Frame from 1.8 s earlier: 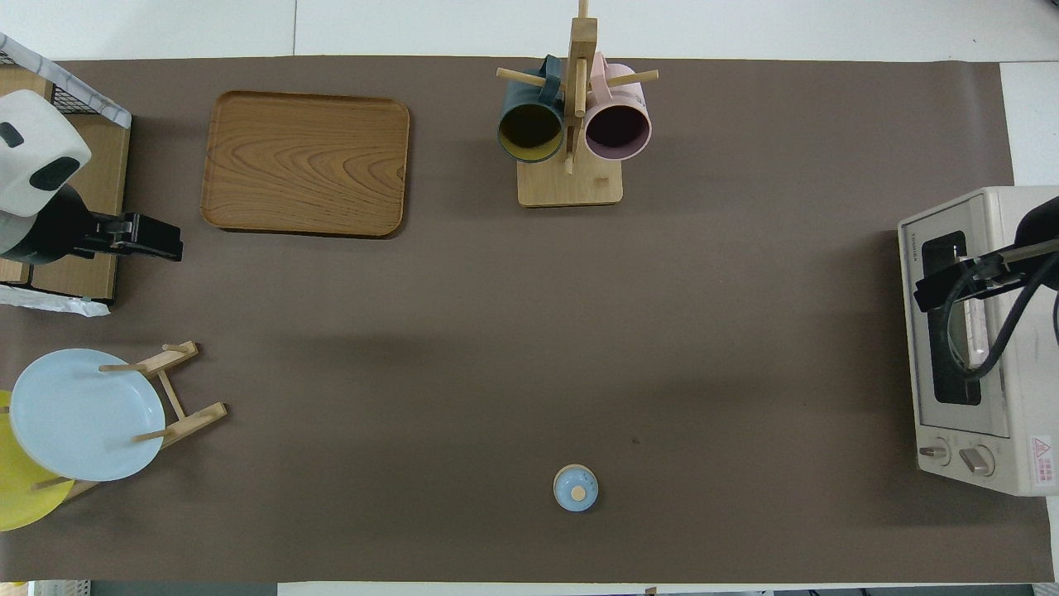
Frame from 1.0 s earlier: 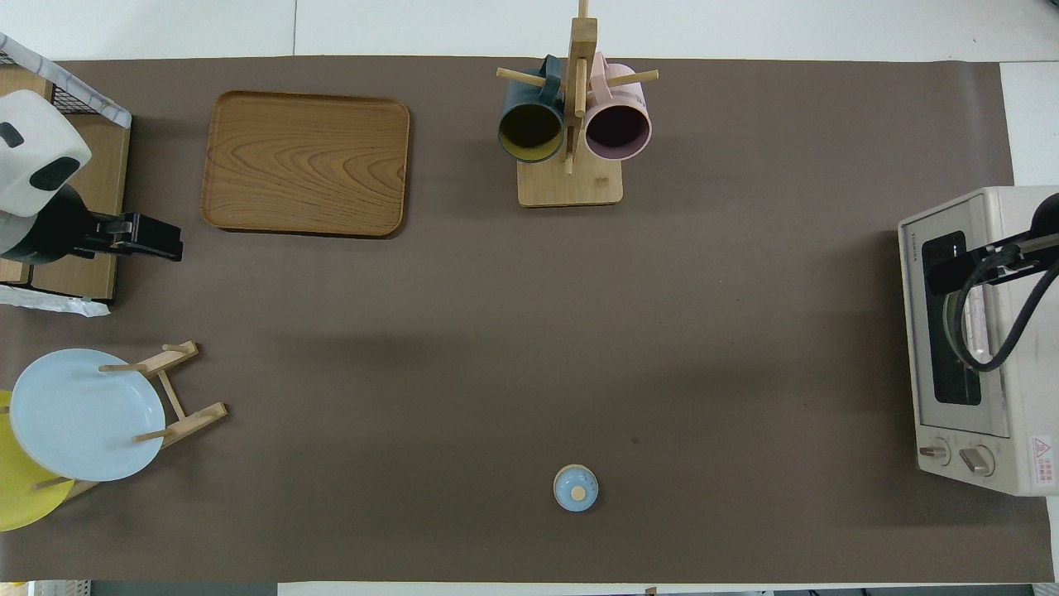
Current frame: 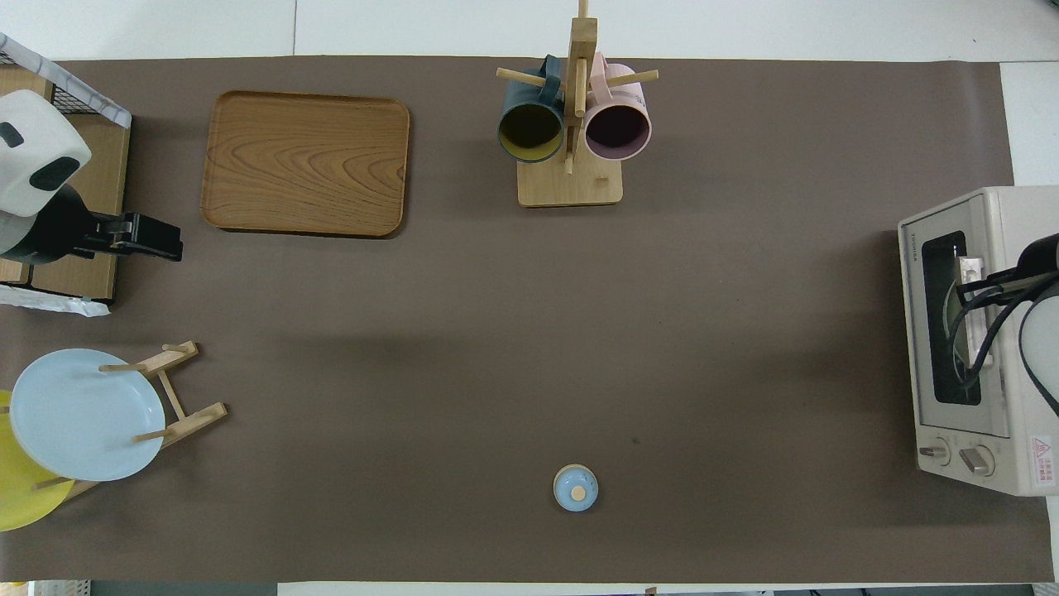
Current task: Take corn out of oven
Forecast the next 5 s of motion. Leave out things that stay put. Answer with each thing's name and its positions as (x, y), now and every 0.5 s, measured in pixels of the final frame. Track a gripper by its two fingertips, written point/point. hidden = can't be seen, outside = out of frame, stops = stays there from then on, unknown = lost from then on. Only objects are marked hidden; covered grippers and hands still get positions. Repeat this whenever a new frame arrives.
toaster oven door: (955, 316) (955, 316) (955, 316) (954, 316) (940, 316) (922, 318) (889, 320) (870, 322) (861, 324) stops
robot's right gripper: (966, 297)/(966, 297) (970, 307)/(969, 307) (979, 310)/(978, 311) (979, 312)/(978, 312) (953, 312)/(952, 312) (914, 312)/(913, 312) (834, 310)/(834, 310) (808, 312)/(808, 312) (795, 315)/(795, 315) (789, 322)/(789, 322) (772, 320)/(772, 320)

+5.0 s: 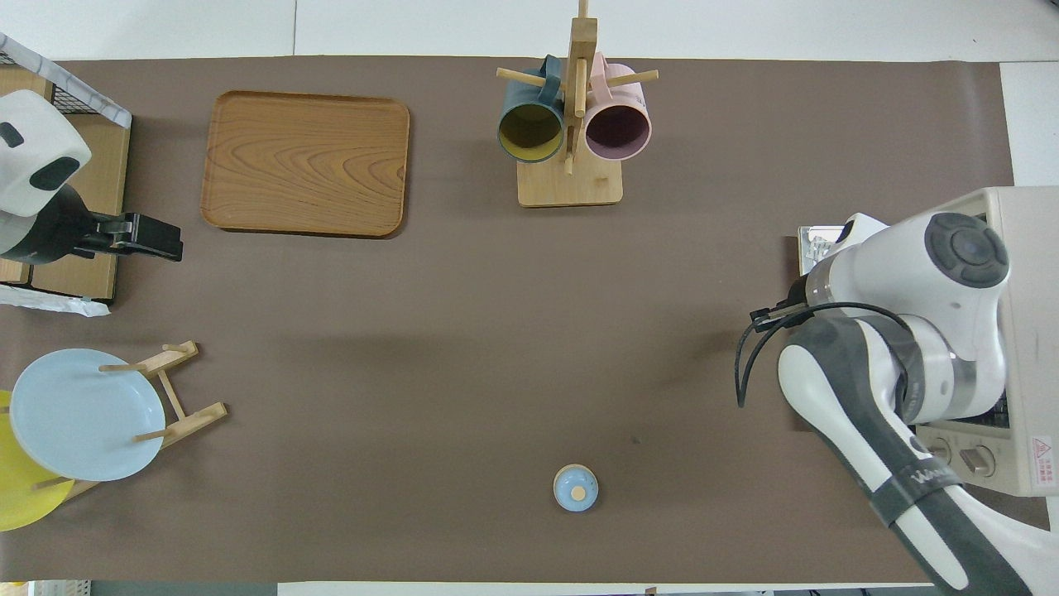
light green plate: hidden (941, 316) (940, 316) (943, 321) (938, 319) (915, 301) hidden hidden (577, 324) (576, 328) (573, 333)
yellow corn cob: hidden (927, 320) (928, 323) (934, 326) (932, 322) (912, 301) hidden hidden (579, 329) (575, 332) (571, 335)
robot's right gripper: (767, 322)/(766, 322) (874, 323)/(864, 324) (893, 336)/(875, 338) (892, 342)/(874, 344) (887, 344)/(882, 345) (849, 332)/(847, 333) (711, 336)/(709, 337) (566, 335)/(564, 336) (527, 335)/(526, 336) (520, 339)/(505, 341) (628, 289)/(563, 297)

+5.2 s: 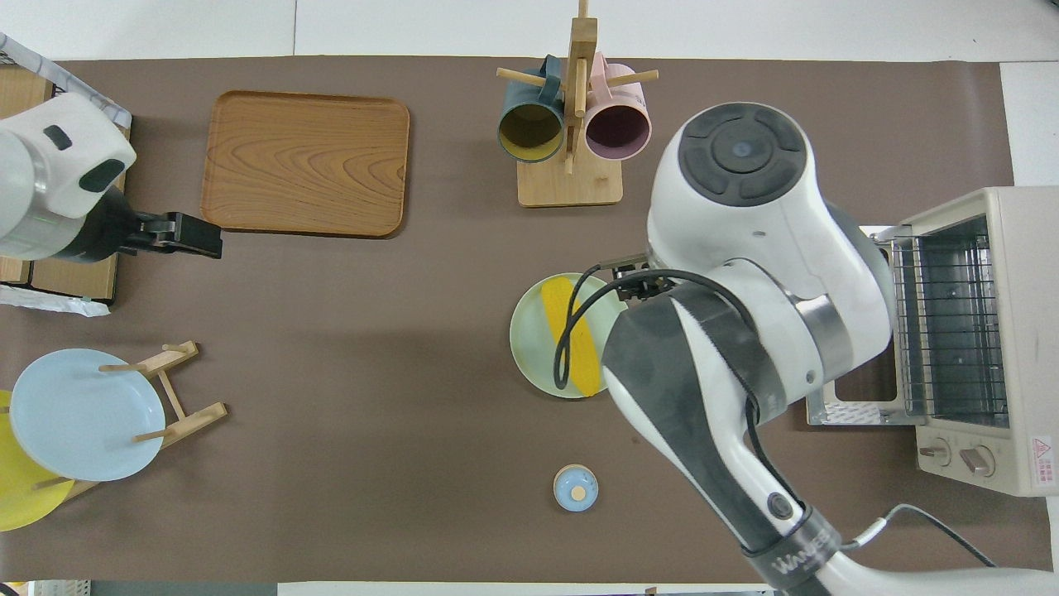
toaster oven door: (857, 324) (857, 324) (857, 324) (857, 324) (863, 323) (896, 320) (938, 317) (955, 316) stops
yellow corn cob: (569, 336) (569, 336) (569, 336) (569, 336) (569, 336) (563, 328) (471, 274) (348, 194) (311, 147) stops
robot's left gripper: (209, 245)/(129, 243) (400, 257)/(329, 260) (551, 297)/(487, 306) (592, 322)/(534, 332) (595, 328)/(542, 339) (584, 324)/(552, 331) (497, 264)/(461, 272) (342, 193)/(308, 199) (324, 143)/(293, 148) (330, 143)/(299, 147) (331, 128)/(275, 135)
robot's right gripper: (702, 284)/(639, 294) (732, 349)/(729, 349) (786, 365)/(785, 365) (791, 368)/(791, 368) (799, 368)/(798, 368) (861, 354)/(861, 354) (960, 334)/(957, 334) (975, 320)/(964, 324) (962, 307)/(940, 312) (977, 277)/(945, 281) (999, 263)/(906, 275)

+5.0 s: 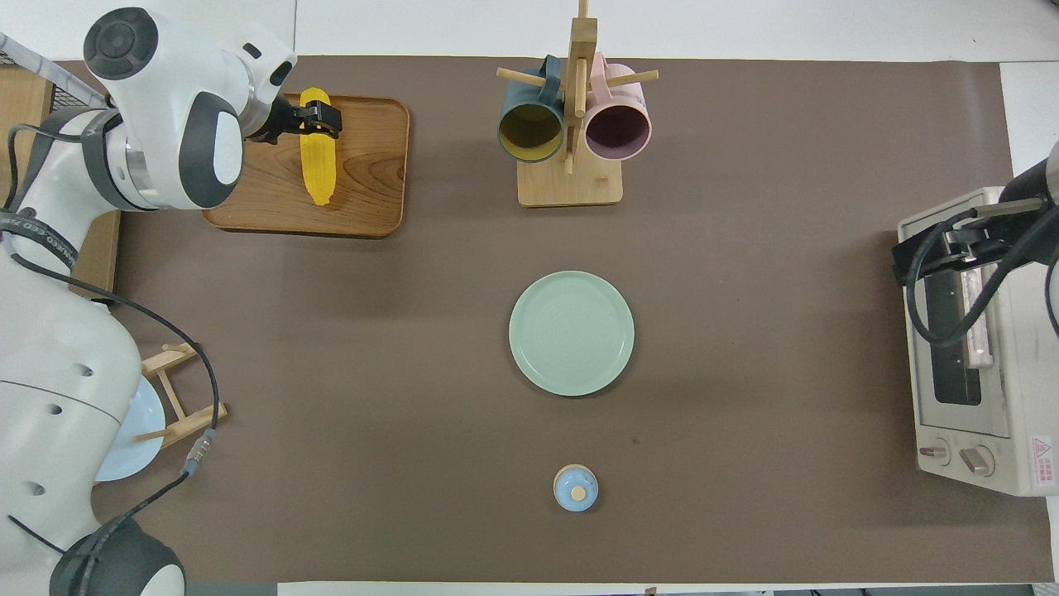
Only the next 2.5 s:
robot's left gripper: (329, 128)/(272, 134) (250, 135)/(182, 144) (169, 187)/(87, 200) (137, 266)/(52, 280) (147, 265)/(64, 279) (142, 248)/(57, 260)
robot's right gripper: (999, 262)/(904, 275) (1011, 276)/(913, 286) (1036, 282)/(936, 288) (1028, 284)/(930, 290) stops

